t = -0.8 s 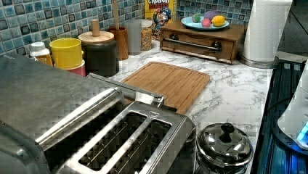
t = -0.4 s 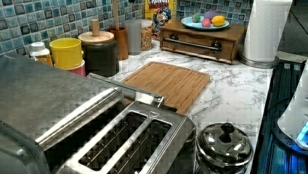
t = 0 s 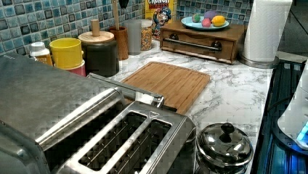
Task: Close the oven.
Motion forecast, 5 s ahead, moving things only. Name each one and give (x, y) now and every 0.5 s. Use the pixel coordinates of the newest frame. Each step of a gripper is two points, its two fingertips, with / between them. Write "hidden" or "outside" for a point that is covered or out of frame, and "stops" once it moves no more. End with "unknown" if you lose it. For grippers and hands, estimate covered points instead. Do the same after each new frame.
oven door with metal handle: (122, 92) (122, 92) (122, 92) (122, 92) (122, 92) (122, 92) (122, 92) (122, 92) (122, 92) (119, 87) (109, 80)
black robot gripper: (122, 8)/(125, 8) (132, 31)/(134, 32) (137, 50)/(140, 52) (135, 66)/(139, 67) (131, 80)/(134, 82) (128, 85)/(132, 87) (130, 88)/(133, 89) (130, 90)/(133, 91) (129, 90)/(132, 91) (126, 82)/(129, 83) (114, 73)/(117, 74)

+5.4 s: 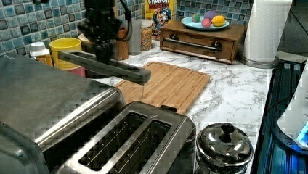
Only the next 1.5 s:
oven door with metal handle: (100, 76) (90, 74) (84, 73) (84, 73)
black robot gripper: (103, 67)/(106, 68) (88, 72)/(92, 73) (84, 63)/(88, 63) (94, 39)/(99, 39)

